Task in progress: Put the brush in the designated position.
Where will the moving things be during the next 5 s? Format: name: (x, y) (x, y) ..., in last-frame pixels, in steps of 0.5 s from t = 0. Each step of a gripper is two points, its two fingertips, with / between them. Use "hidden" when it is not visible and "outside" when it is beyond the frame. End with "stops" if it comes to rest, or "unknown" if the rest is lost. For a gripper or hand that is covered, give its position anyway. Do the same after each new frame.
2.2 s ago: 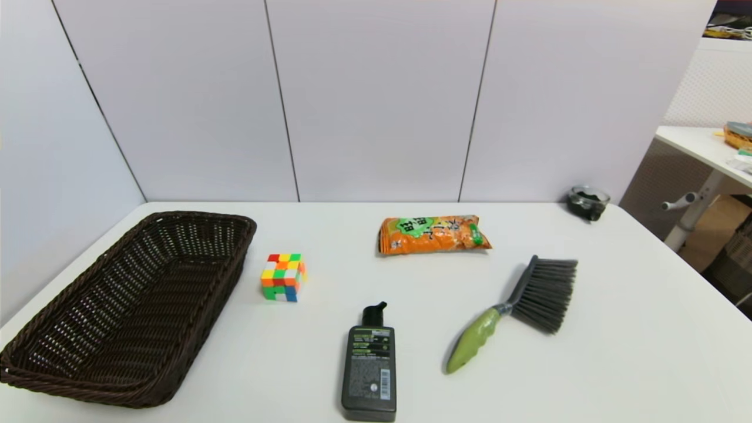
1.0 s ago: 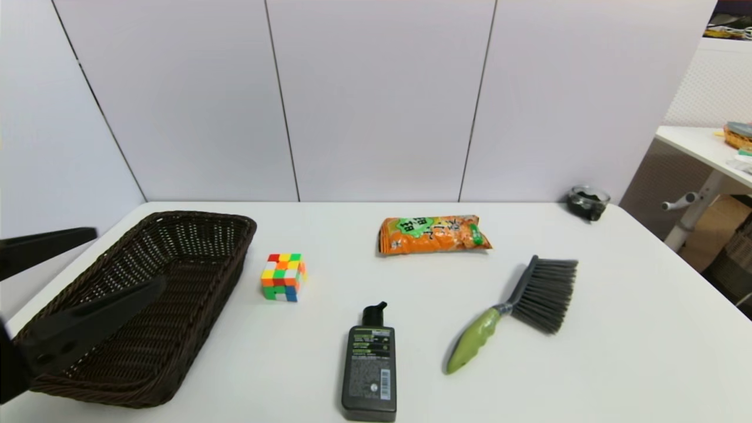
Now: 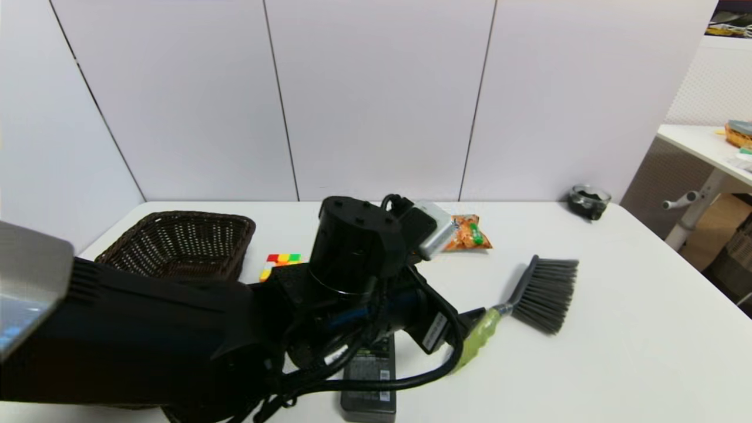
brush with green handle: (518, 309) (518, 309) (518, 309) (528, 312) (536, 322) (543, 325) (555, 294) (454, 196) (342, 113) (168, 125) (88, 172)
black robot gripper: (427, 271)/(485, 309) (451, 298)/(512, 333) (468, 312)/(528, 344) (488, 314)/(540, 340) (503, 319)/(535, 337) (514, 320)/(528, 332) (526, 291)/(541, 303) (430, 197)/(444, 207) (323, 117)/(336, 126) (153, 130)/(166, 139) (72, 181)/(84, 188)

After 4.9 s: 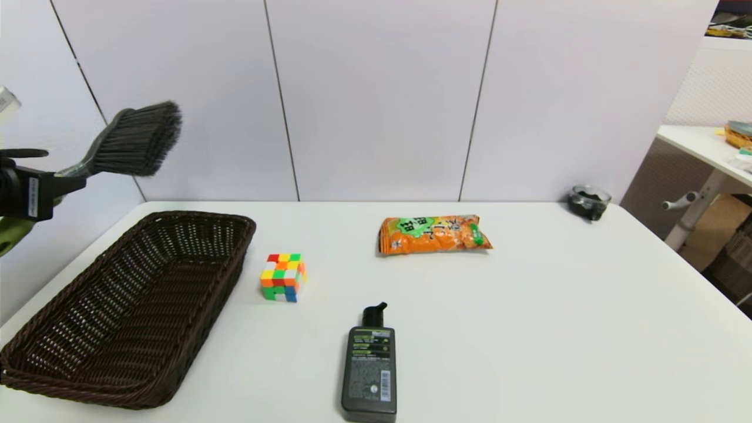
brush with green handle: (92, 167) (69, 206) (62, 246) (69, 269) (72, 283) stops
black robot gripper: (75, 176)/(87, 183) (53, 214)/(63, 220) (52, 254)/(62, 260) (60, 273)/(75, 280) (64, 283)/(84, 291) (45, 273)/(102, 293) (13, 226)/(76, 241) (3, 219)/(60, 235) (0, 227)/(47, 246) (0, 347)/(35, 376) outside

